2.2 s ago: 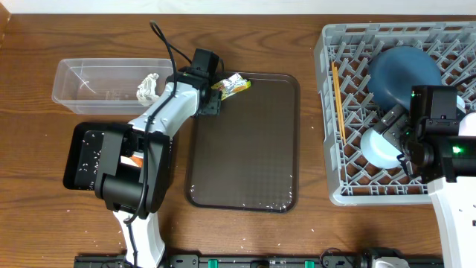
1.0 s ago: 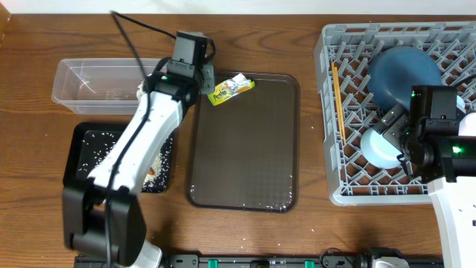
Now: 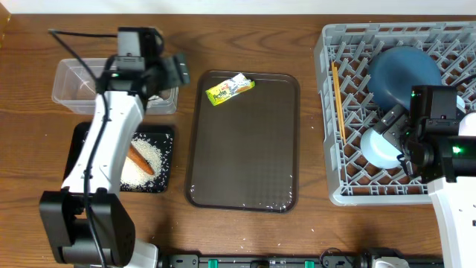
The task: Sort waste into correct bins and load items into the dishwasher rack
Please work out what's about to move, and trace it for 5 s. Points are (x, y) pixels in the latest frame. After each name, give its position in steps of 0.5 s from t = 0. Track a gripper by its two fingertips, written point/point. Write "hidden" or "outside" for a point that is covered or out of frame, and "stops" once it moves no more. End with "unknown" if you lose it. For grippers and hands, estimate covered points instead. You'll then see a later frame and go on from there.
yellow snack wrapper: (231, 89) (231, 89) hidden hidden hidden (213, 73) hidden hidden (105, 89) stops
robot's left gripper: (163, 75)/(193, 67) (218, 82)/(250, 83) (233, 79)/(262, 92) (235, 85)/(257, 96) (246, 90)/(246, 91) (240, 65)/(241, 66) (151, 42)/(152, 42) (93, 69)/(122, 59) (97, 93)/(128, 80) (130, 147)/(163, 128) (134, 151)/(167, 131)

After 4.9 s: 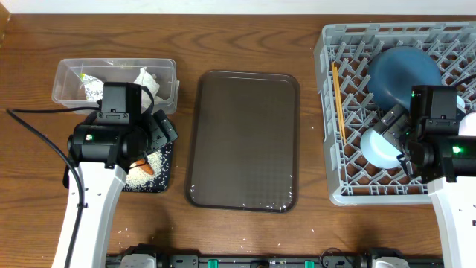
robot's left gripper: (134, 150)/(167, 129) (136, 160)/(170, 142) (140, 170)/(175, 162) (140, 158)/(173, 153) (129, 156)/(164, 150) stops
robot's right gripper: (391, 121)/(426, 150) (391, 121)/(426, 150) (391, 120)/(426, 150) (391, 120)/(426, 150) (391, 121)/(426, 150) (391, 121)/(426, 150) (391, 121)/(426, 150) (391, 121)/(426, 151) (382, 117)/(410, 144) (355, 145)/(384, 155) (355, 150)/(392, 154)

